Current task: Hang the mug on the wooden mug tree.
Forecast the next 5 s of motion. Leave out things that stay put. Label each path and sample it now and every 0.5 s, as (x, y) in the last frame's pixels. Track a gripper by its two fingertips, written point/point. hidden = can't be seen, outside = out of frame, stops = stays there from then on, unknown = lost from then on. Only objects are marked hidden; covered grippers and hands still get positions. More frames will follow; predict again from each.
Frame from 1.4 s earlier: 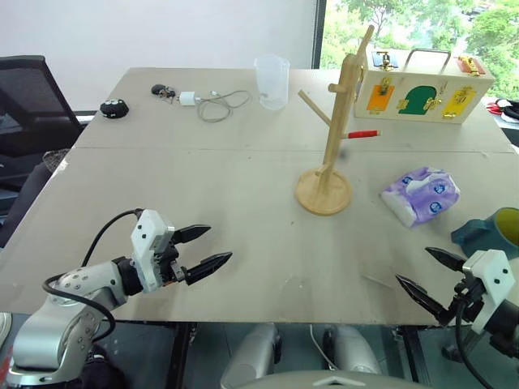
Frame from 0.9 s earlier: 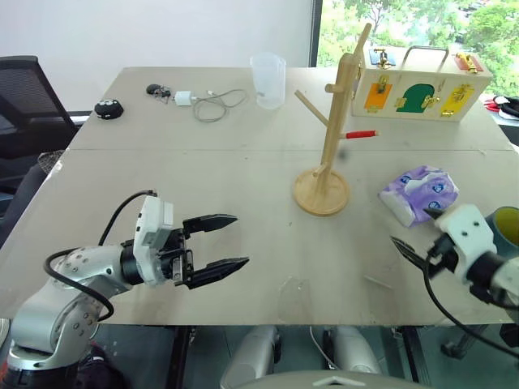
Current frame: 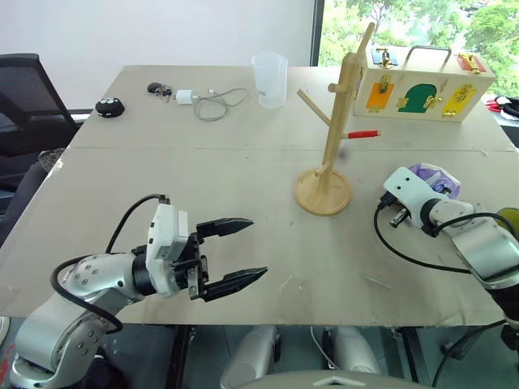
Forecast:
purple tissue pack: (425, 190) (425, 176) (427, 161) (429, 148) (415, 149) (418, 150) (419, 150) (422, 149) (424, 149) (424, 149) hidden
teal mug with yellow interior: (495, 234) (493, 234) (491, 234) (489, 233) (479, 223) (483, 225) (485, 226) (446, 174) (400, 125) (376, 134) (365, 145)
left gripper: (254, 222)/(268, 268) (255, 216)/(269, 263) (258, 212)/(271, 258) (261, 207)/(272, 252) (267, 195)/(268, 240) (266, 194)/(268, 238) (264, 192)/(266, 236) (260, 190)/(266, 232) (254, 191)/(265, 233) stops
right gripper: (434, 186)/(403, 194) (432, 172)/(403, 187) (431, 157)/(402, 178) (414, 165)/(384, 188) (446, 242)/(404, 242) (449, 224)/(410, 220) (451, 216)/(430, 214) (414, 175)/(406, 177) (370, 136)/(366, 140) (351, 141)/(345, 149) (353, 133)/(332, 161)

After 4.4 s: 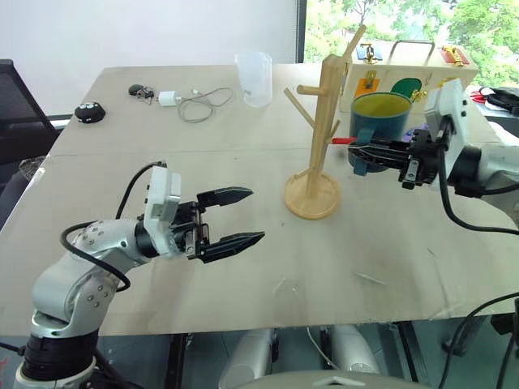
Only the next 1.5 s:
teal mug with yellow interior: (379, 131) (367, 143) (350, 155) (351, 158)
left gripper: (253, 191)/(265, 233) (252, 193)/(265, 234) (253, 193)/(266, 234) (230, 204)/(246, 240)
right gripper: (351, 143)/(347, 147) (353, 135)/(335, 158) (350, 134)/(336, 167) (406, 183)/(392, 209)

